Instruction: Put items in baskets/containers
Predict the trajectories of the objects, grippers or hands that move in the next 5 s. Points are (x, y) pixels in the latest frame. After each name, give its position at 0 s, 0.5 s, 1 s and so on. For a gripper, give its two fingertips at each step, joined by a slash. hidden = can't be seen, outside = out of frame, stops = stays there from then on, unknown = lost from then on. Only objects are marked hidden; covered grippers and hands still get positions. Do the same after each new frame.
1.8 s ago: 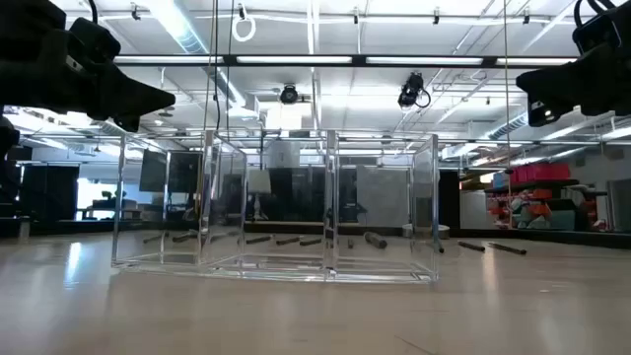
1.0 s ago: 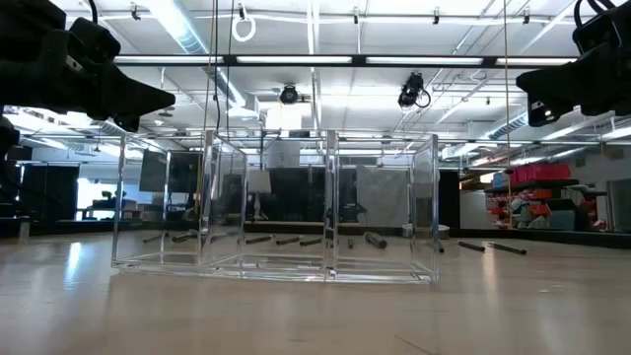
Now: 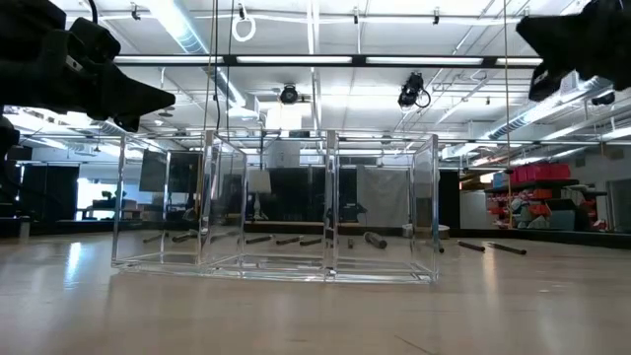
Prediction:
black paintbrush: (471, 247) (471, 247) (471, 247) (471, 247) (471, 247) (471, 247) (471, 247) (474, 246) (478, 246) (476, 211) (440, 141)
black paintbrush: (507, 248) (507, 248) (507, 248) (507, 248) (507, 248) (507, 248) (507, 248) (517, 249) (534, 249) (553, 250) (576, 251)
robot's left gripper: (174, 102)/(174, 102) (174, 102)/(174, 102) (174, 102)/(174, 102) (174, 102)/(174, 102) (174, 102)/(174, 102) (174, 102)/(174, 102) (174, 102)/(174, 102) (174, 102)/(174, 102) (174, 102)/(174, 102) (176, 84)/(175, 84) (176, 79)/(175, 79)
robot's right gripper: (522, 22)/(520, 25) (485, 68)/(485, 71) (464, 166)/(471, 176) (450, 219)/(466, 221) (451, 237)/(468, 235) (456, 246)/(466, 244) (458, 249)/(474, 248) (465, 253)/(470, 252) (468, 247)/(469, 247) (469, 202)/(469, 202) (410, 142)/(410, 142)

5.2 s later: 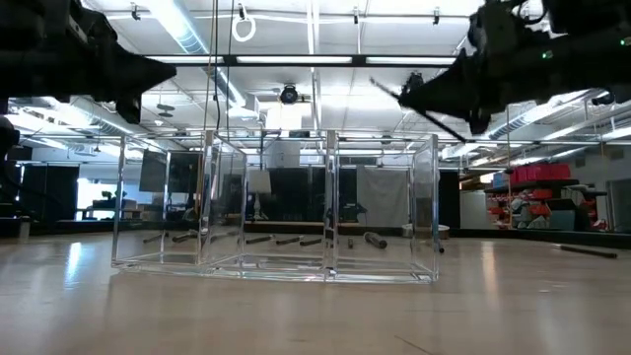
black paintbrush: (418, 110) (390, 63) (357, 65) (352, 67) (346, 61) (328, 43) (228, 49) (195, 124) (197, 158) (202, 178) (205, 190)
black paintbrush: (586, 251) (607, 251) (623, 251) hidden hidden hidden hidden hidden hidden hidden hidden
robot's left gripper: (177, 69)/(176, 69) (210, 80)/(210, 80) (287, 76)/(285, 72) (327, 27)/(319, 11) (323, 16)/(322, 14) (308, 1)/outside outside (223, 74)/(222, 70) (208, 116)/(205, 108) (216, 104)/(200, 67) (208, 141)/(206, 140)
robot's right gripper: (403, 97)/(403, 97) (377, 51)/(377, 51) (342, 56)/(342, 56) (340, 51)/(340, 51) (340, 50)/(340, 51) (352, 62)/(354, 69) (372, 87)/(372, 96) (367, 80)/(367, 89) (367, 80)/(367, 89) (368, 85)/(369, 94) (492, 192)/(502, 198)

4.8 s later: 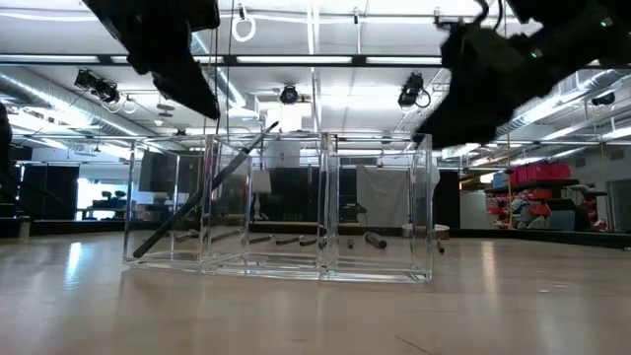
black paintbrush: hidden hidden hidden hidden hidden hidden hidden hidden hidden (565, 249) (540, 249)
robot's left gripper: (217, 117)/(213, 106) (216, 161)/(216, 162) stops
robot's right gripper: (414, 140)/(418, 149) (586, 230)/(605, 232) (627, 244)/outside outside outside outside outside outside outside (591, 219)/(595, 214) (520, 241)/(555, 235)

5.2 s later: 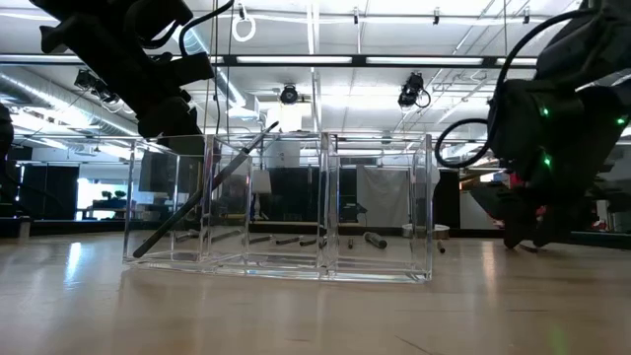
black paintbrush: (527, 248) (518, 247) (517, 247) (504, 226) (460, 138) (406, 30) (386, 12) (375, 21) (327, 35) (293, 110) (315, 164)
robot's left gripper: (215, 156)/(217, 162) (215, 156)/(217, 162) (215, 157)/(217, 163) (220, 158)/(221, 161) (283, 115)/(279, 111) (340, 29)/(338, 19) outside outside outside (320, 39)/(318, 35) (330, 80)/(328, 61)
robot's right gripper: (507, 248)/(535, 246) (501, 249)/(513, 249) (508, 251)/(509, 251) (502, 243)/(502, 243) (421, 136)/(421, 136) (402, 14)/(402, 14) (386, 12)/(386, 12) (385, 33)/(384, 37) (417, 108)/(418, 118) (422, 108)/(419, 120) (440, 111)/(432, 121)

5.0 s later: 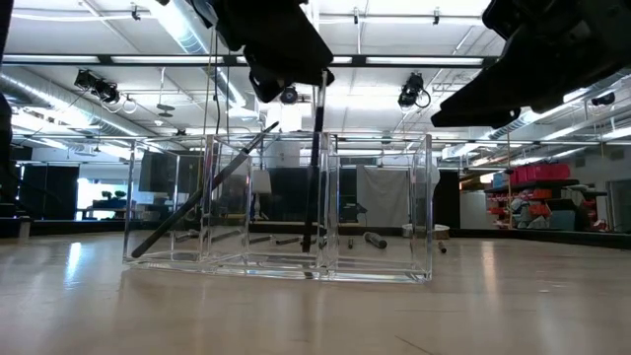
black paintbrush: (156, 238) (156, 238) (156, 238) (156, 238) (150, 238) (126, 238) (116, 239) (106, 239) (103, 240) (97, 239) (59, 238)
robot's left gripper: (330, 80)/(328, 61) (268, 75)/(268, 56) (158, 143)/(167, 143) (137, 205)/(164, 205) (143, 236)/(162, 237) (144, 245)/(146, 246) (140, 236)/(141, 236) (154, 211)/(154, 211) (134, 230)/(149, 233) (131, 246)/(132, 247) (104, 232)/(104, 233)

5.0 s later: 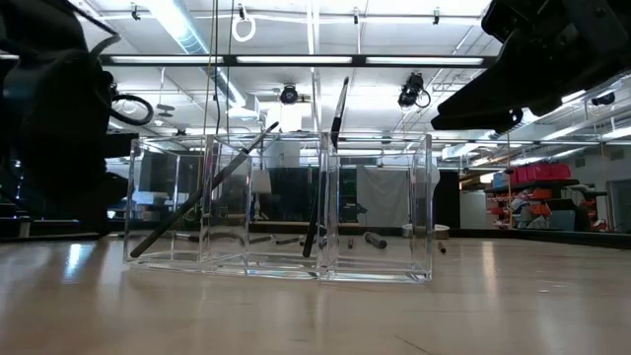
black paintbrush: (59, 238) (57, 238) (56, 238) (56, 238) (64, 241) (79, 244) (84, 245) (86, 245) (88, 246) (71, 240) (57, 236)
robot's left gripper: (104, 232)/(104, 233) (106, 208)/(108, 209) (80, 220)/(98, 226) (90, 239)/(100, 240) (123, 237)/(124, 237) (153, 208)/(153, 208) (101, 202)/(102, 202) (94, 240)/(105, 247) (108, 252)/(112, 256) (97, 251)/(98, 252) (109, 224)/(109, 224)

